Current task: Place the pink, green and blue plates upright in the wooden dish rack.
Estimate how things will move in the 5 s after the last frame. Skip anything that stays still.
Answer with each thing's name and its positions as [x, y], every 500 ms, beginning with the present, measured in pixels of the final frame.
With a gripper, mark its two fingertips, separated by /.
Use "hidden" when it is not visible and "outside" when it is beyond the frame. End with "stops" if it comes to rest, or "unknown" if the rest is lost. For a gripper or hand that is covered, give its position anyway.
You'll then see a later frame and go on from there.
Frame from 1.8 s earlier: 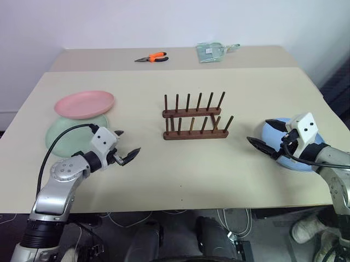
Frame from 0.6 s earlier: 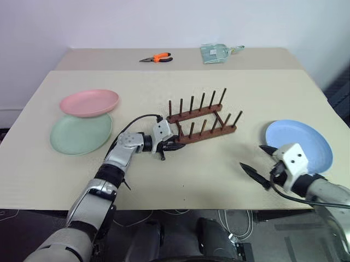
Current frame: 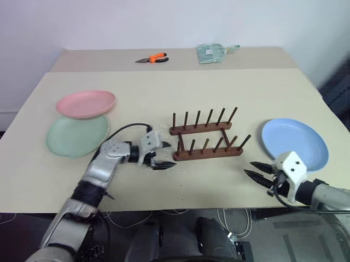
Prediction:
wooden dish rack: [206, 138] [210, 130] [206, 118] stops
pink plate: [86, 104] [91, 103] [84, 104] [85, 103] [89, 94] [139, 80] [188, 67] [232, 61] [240, 74] [244, 92] [242, 99]
left gripper: [177, 164]/[172, 145] [187, 154]/[184, 150] [165, 142]/[156, 135] [72, 111]/[69, 106] [78, 115]/[75, 110] [102, 87]/[93, 88] [126, 60]/[111, 65] [136, 69]/[116, 67] [162, 120]/[147, 110] [178, 150]/[164, 133] [94, 135]/[86, 125]
right gripper: [243, 170]/[250, 163] [226, 151]/[230, 148] [214, 148]/[223, 138] [198, 153]/[207, 137] [199, 154]/[207, 138] [200, 132]/[206, 121] [201, 110]/[205, 104] [218, 89]/[221, 86] [237, 81]/[240, 80] [254, 71]/[259, 71] [213, 101]/[228, 74]

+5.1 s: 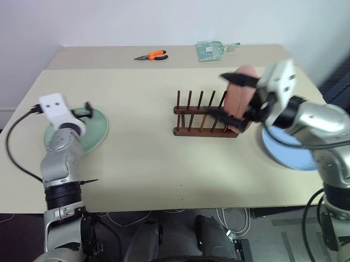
green plate: [76, 132] [74, 128] [144, 72] [177, 58] [211, 44] [222, 66] [217, 93] [214, 99] stops
blue plate: [294, 144] [298, 146] [296, 145] [294, 144] [296, 145] [294, 143] [296, 144] [295, 144] [297, 140] [274, 34] [227, 45]
left gripper: [73, 131]/[66, 123] [64, 140]/[60, 135] [112, 70]/[109, 70] [136, 60]/[131, 61] [135, 95]/[120, 90] [164, 137]/[151, 128] [175, 147]/[164, 136] [188, 151]/[178, 138] [190, 152]/[180, 138] [176, 141]/[165, 129] [162, 137]/[151, 127]
right gripper: [201, 109]/[219, 75] [166, 151]/[174, 121] [171, 130]/[181, 99] [182, 90]/[188, 89] [206, 68]/[218, 65] [219, 74]/[226, 74] [233, 61]/[244, 59] [261, 124]/[274, 117] [273, 143]/[279, 138] [272, 29]/[281, 28] [227, 28]/[234, 28]

